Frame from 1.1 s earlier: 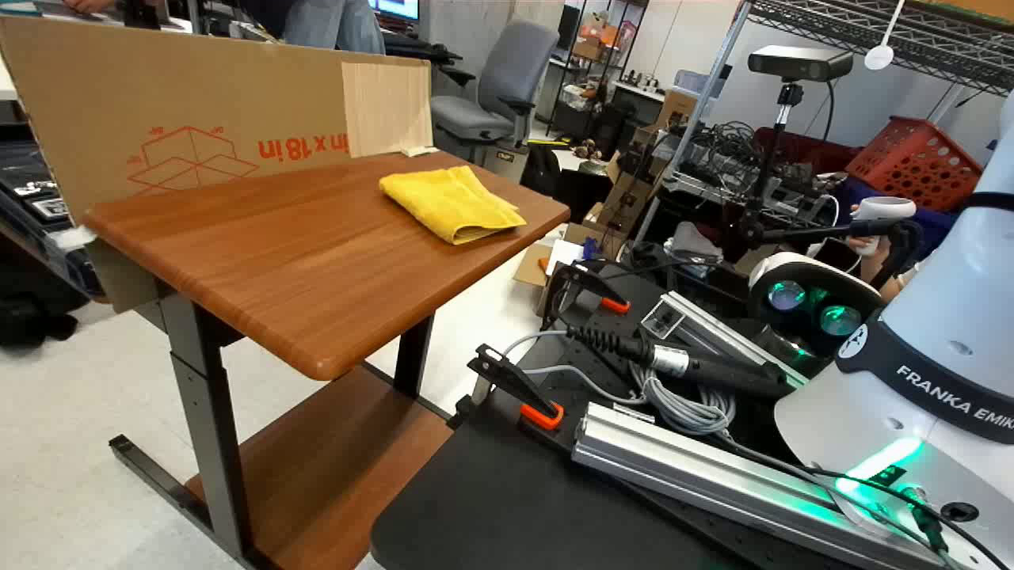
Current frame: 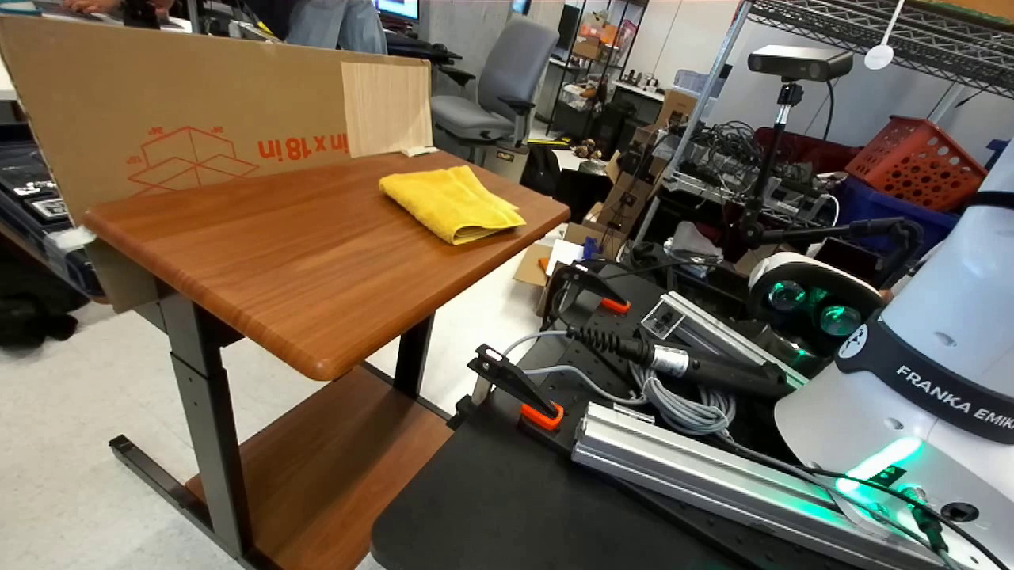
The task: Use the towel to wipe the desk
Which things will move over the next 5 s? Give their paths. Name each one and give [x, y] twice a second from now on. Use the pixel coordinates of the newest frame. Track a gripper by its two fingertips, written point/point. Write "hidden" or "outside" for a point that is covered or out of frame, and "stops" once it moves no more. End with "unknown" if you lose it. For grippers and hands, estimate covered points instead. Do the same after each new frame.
yellow towel: [453, 203] [453, 203] [453, 203] [450, 204] [447, 206] [468, 196] [490, 185] [489, 186] [391, 177] [392, 174] [414, 169]
gripper: [519, 13]/outside [535, 48]/[475, 32] [491, 84]/[425, 62] [513, 172]/[459, 162] [502, 212]/[449, 206] [486, 215]/[435, 206] [537, 199]/[497, 184] [532, 203]/[492, 186] [439, 194]/[392, 173] [443, 190]/[399, 169] [461, 189]/[423, 169]

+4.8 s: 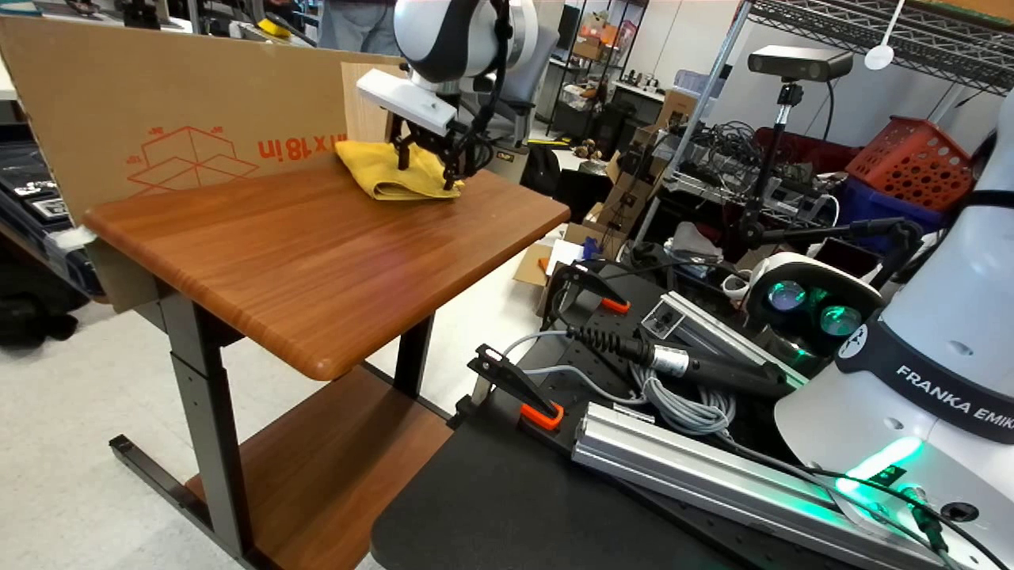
yellow towel: [396, 171] [434, 169] [443, 177] [409, 203] [342, 251] [318, 247] [327, 189] [266, 184] [158, 215] [251, 210] [365, 197]
white VR controller: [740, 290] hidden hidden hidden hidden hidden hidden hidden hidden hidden [863, 259]
gripper: [447, 189]/[406, 168] [487, 193]/[452, 175] [507, 201]/[470, 185] [468, 218]/[418, 205] [417, 263]/[347, 260] [394, 246]/[322, 240] [401, 202]/[346, 186] [351, 201]/[290, 178] [251, 237]/[167, 203] [321, 232]/[255, 199] [454, 229]/[406, 204]

